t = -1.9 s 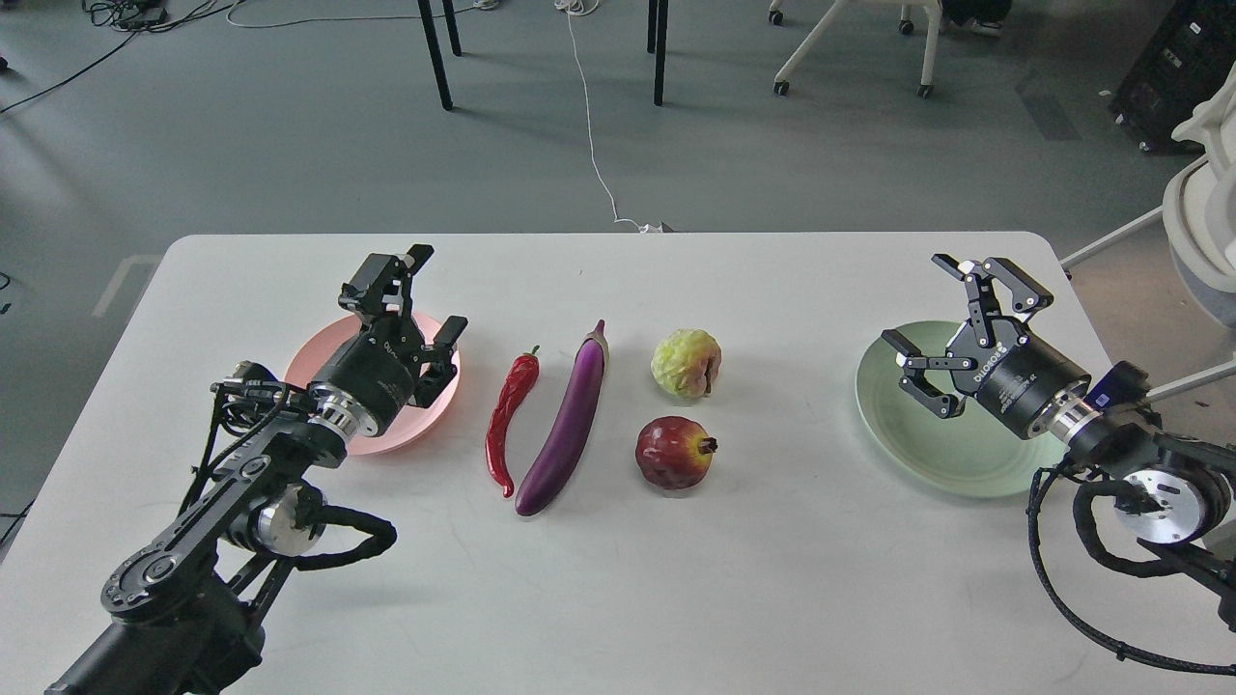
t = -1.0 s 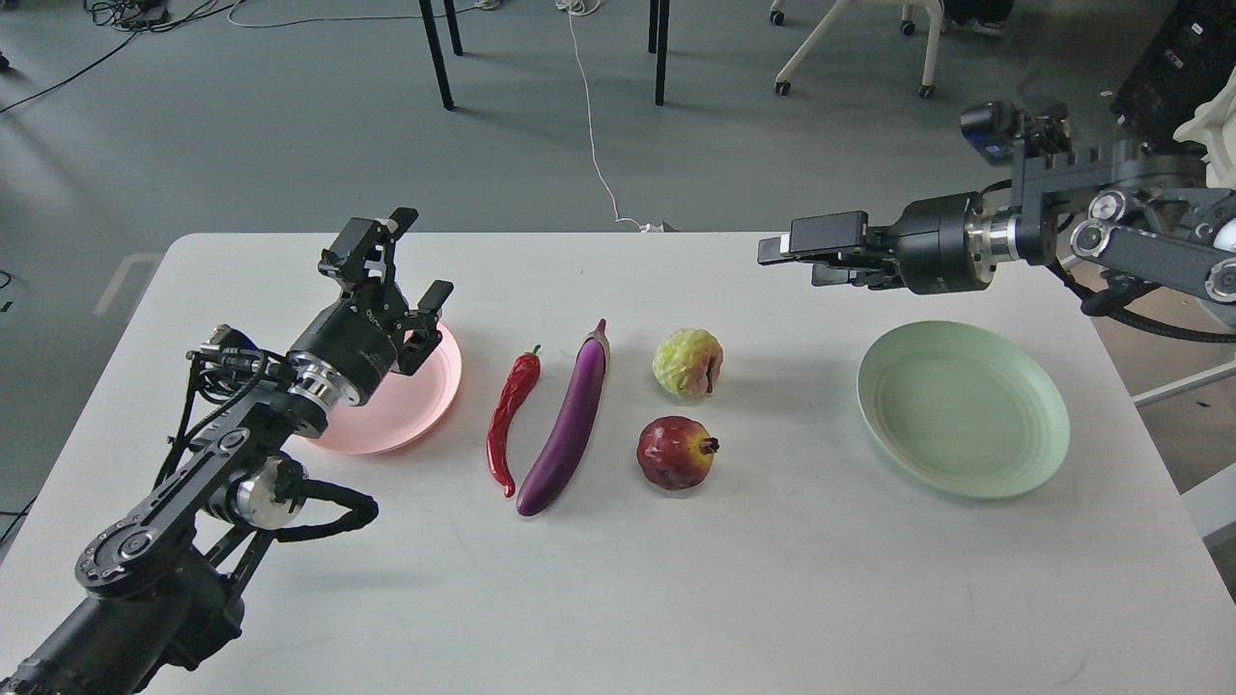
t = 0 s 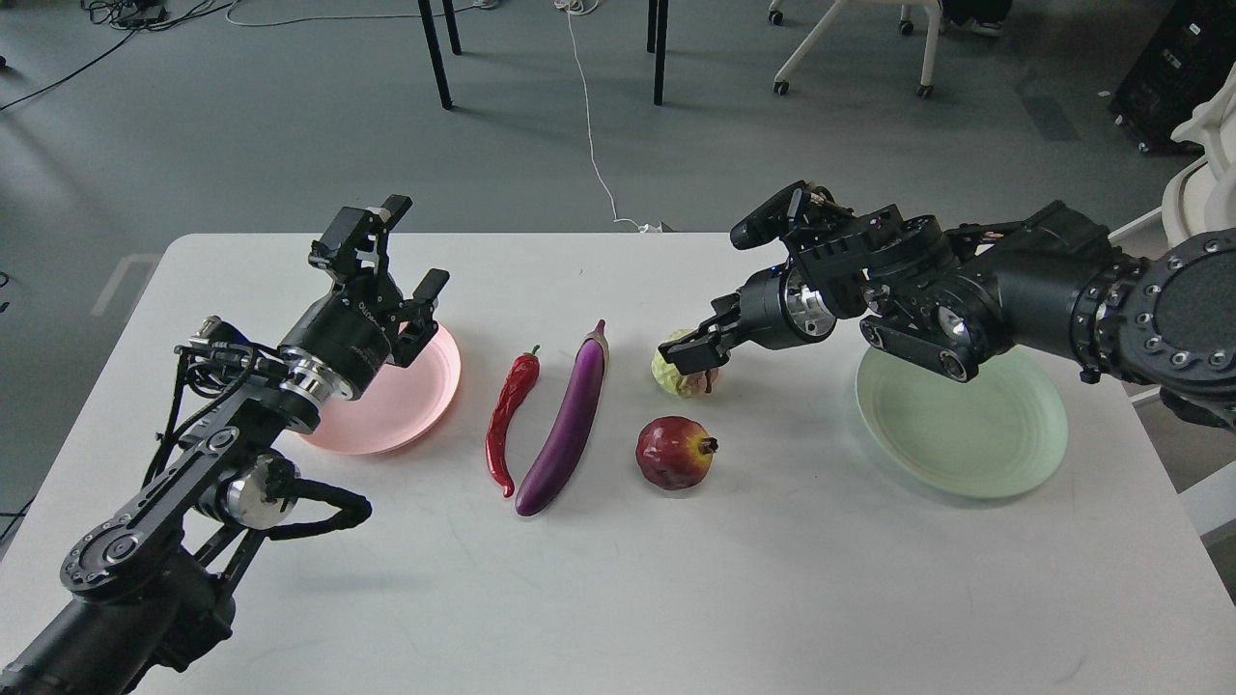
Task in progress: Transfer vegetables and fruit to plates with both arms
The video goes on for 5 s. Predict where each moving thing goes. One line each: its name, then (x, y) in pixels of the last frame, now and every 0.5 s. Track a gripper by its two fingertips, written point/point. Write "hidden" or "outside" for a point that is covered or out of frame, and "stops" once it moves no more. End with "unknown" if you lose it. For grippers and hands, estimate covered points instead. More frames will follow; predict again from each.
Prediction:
bumpy yellow-green fruit: (686, 363) (701, 351) (717, 339) (779, 303) (939, 336) (975, 351) (970, 356) (971, 361) hidden hidden hidden
dark red pomegranate: (674, 452) (674, 452) (674, 452) (674, 452) (674, 452) (674, 452) (674, 452) (674, 452) (674, 452) (674, 451) (766, 430)
robot's right gripper: (668, 356)/(717, 316) (672, 374)/(720, 334) (677, 370)/(700, 349) (768, 297)/(795, 278) (959, 351)/(988, 333) (962, 365)/(1019, 330) (814, 320)/(865, 285) (687, 435)/(729, 385) (655, 463)/(690, 404) (659, 455)/(674, 428) (697, 399)/(710, 375)

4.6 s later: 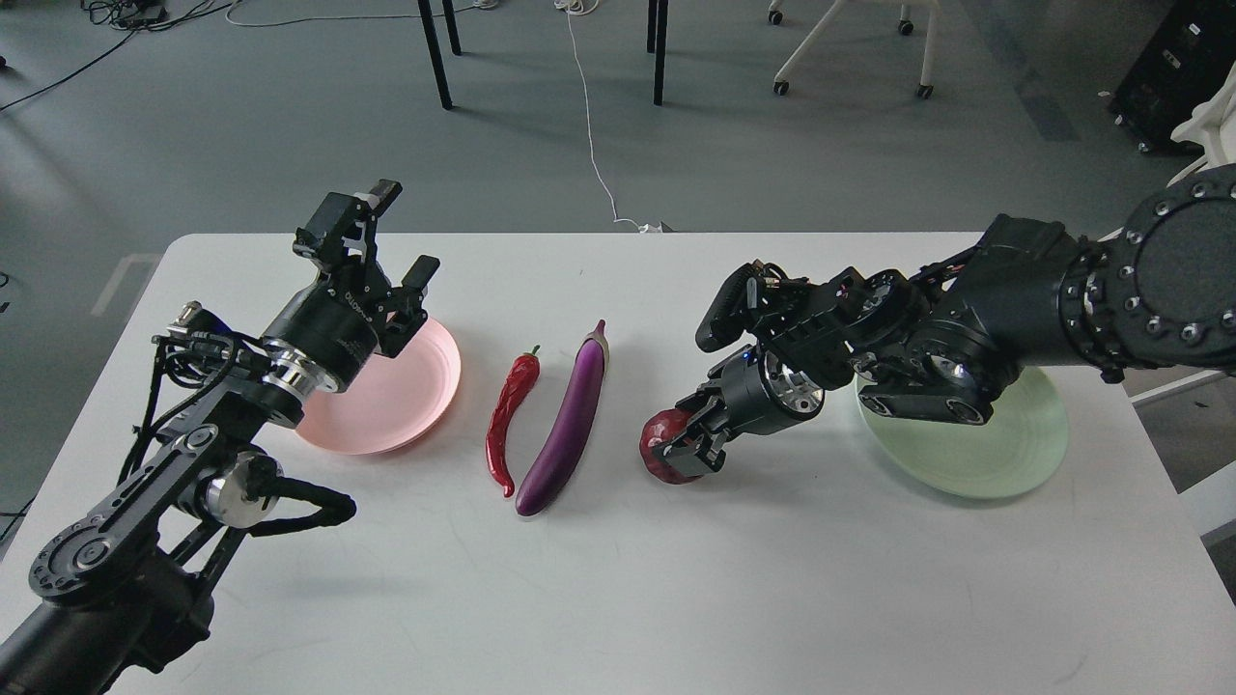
dark red pomegranate: (676, 446) (795, 425) (913, 405) (939, 413) (931, 423) stops
long purple eggplant: (568, 421) (568, 421) (568, 421) (568, 421) (568, 421) (568, 421) (568, 421) (568, 421) (568, 421) (568, 421) (509, 392)
robot's left gripper: (400, 189)/(439, 259) (401, 188)/(441, 258) (414, 192)/(453, 262) (417, 188)/(455, 259) (408, 177)/(441, 249) (559, 267)/(528, 301) (624, 345)/(568, 310) (631, 391)/(578, 353) (612, 415)/(561, 378) (606, 420)/(569, 395) (623, 391)/(617, 388)
robot's right gripper: (666, 451)/(680, 427) (743, 357)/(756, 331) (935, 373)/(951, 348) (926, 422)/(967, 370) (830, 226)/(878, 241) (963, 123)/(913, 201) (1031, 150)/(975, 224) (1043, 146)/(985, 220) stops

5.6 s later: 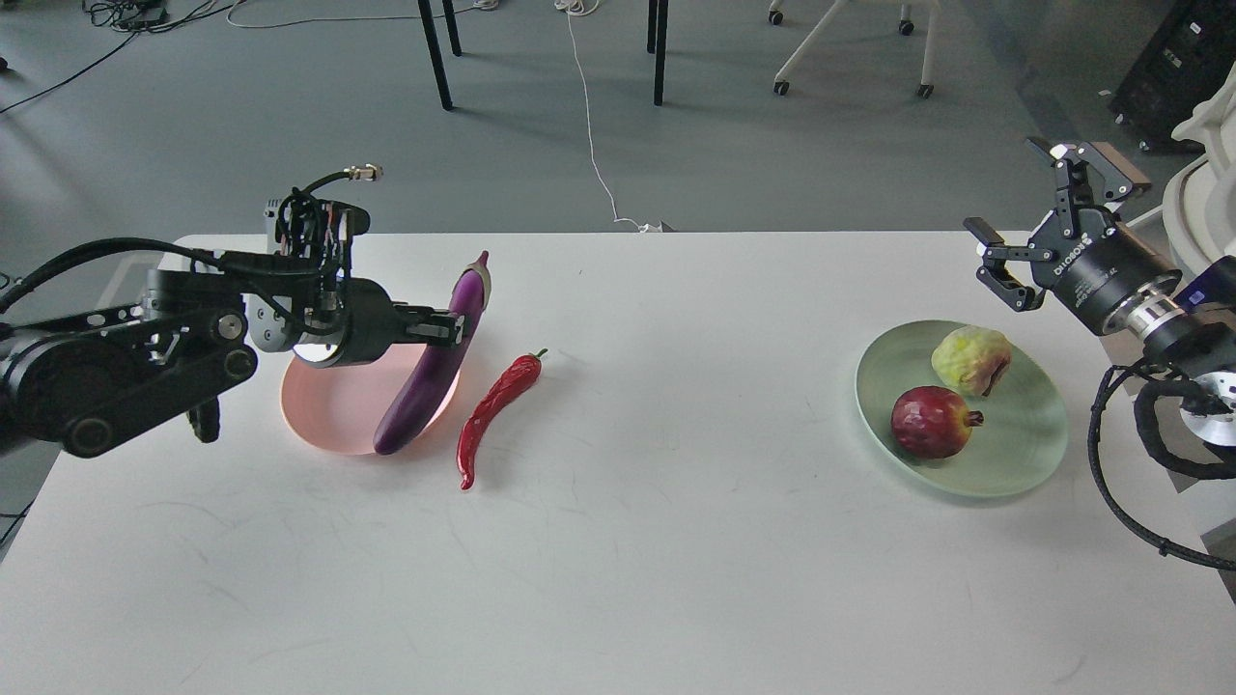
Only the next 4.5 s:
long purple eggplant: (438, 357) (335, 367) (380, 384) (355, 389) (362, 386) stops
red chili pepper: (492, 409) (492, 409) (492, 409) (492, 409) (492, 409) (492, 411) (506, 388) (498, 367) (407, 373) (414, 386)
robot's left gripper: (465, 333)/(457, 332) (368, 343)/(326, 338) (379, 337)/(320, 330) (539, 339)/(483, 311) (566, 390)/(517, 351) (547, 396)/(520, 376) (529, 385)/(524, 381) (535, 329)/(529, 326) (448, 343)/(390, 329) (488, 224)/(428, 239)

